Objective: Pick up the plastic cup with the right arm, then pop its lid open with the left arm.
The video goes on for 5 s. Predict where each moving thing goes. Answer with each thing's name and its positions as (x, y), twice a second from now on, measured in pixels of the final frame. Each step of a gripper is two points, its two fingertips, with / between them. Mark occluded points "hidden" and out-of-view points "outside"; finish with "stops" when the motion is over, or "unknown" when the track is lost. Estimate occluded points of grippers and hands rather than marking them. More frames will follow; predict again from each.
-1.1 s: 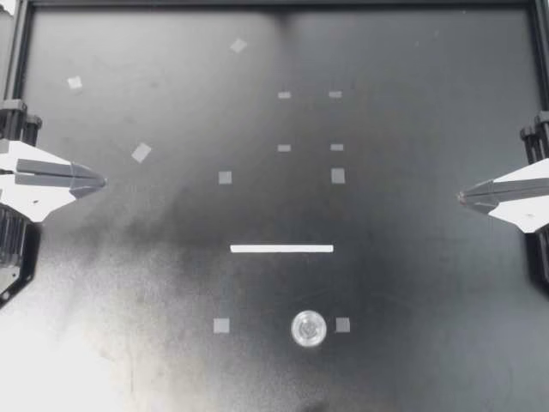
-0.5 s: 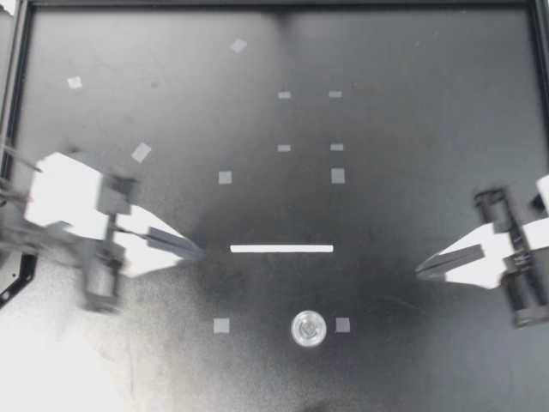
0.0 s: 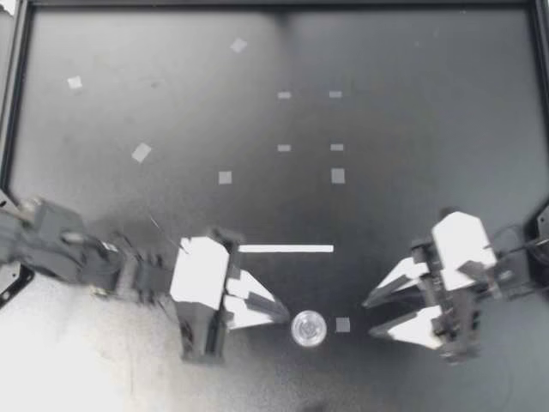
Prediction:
translucent plastic cup: (309, 329) (309, 329) (309, 329) (310, 329) (312, 335) (322, 330) (331, 326) (335, 318) (323, 306) (315, 294) (322, 309)
clear plastic lid: (309, 329) (309, 329) (309, 329) (309, 329) (302, 334) (314, 330) (326, 326) (332, 318) (322, 306) (314, 290) (306, 265)
robot's left gripper: (279, 315)/(279, 315) (288, 338)/(288, 339) (289, 339)/(289, 339) (291, 329)/(291, 329) (292, 327)/(292, 328) (293, 327)/(293, 328) (287, 325)/(287, 326) (279, 291)/(283, 316) (287, 291)/(283, 300) (286, 294)/(283, 304) (285, 280)/(276, 315)
robot's right gripper: (377, 337)/(368, 293) (348, 349)/(342, 303) (339, 352)/(334, 306) (336, 353)/(331, 307) (331, 355)/(326, 308) (320, 358)/(317, 312) (326, 345)/(325, 321) (344, 330)/(337, 301) (332, 322)/(326, 292) (319, 304)/(316, 277) (326, 325)/(321, 299)

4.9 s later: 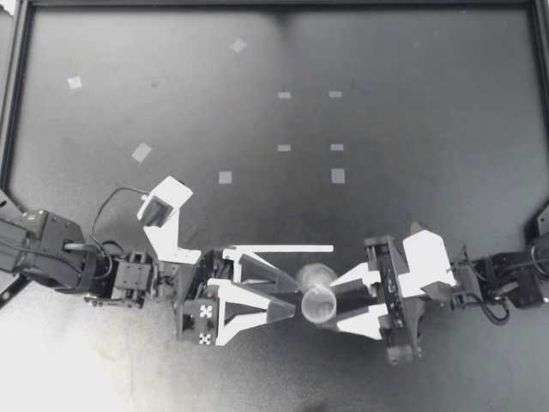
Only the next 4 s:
translucent plastic cup: (319, 305) (335, 324) (343, 306) (341, 306) stops
clear plastic lid: (316, 281) (269, 204) stops
robot's left gripper: (287, 284)/(278, 312) (277, 266)/(269, 327) (277, 259)/(271, 325) stops
robot's right gripper: (325, 319)/(321, 293) (338, 340)/(330, 309) (345, 318)/(340, 290) (343, 319)/(338, 291) stops

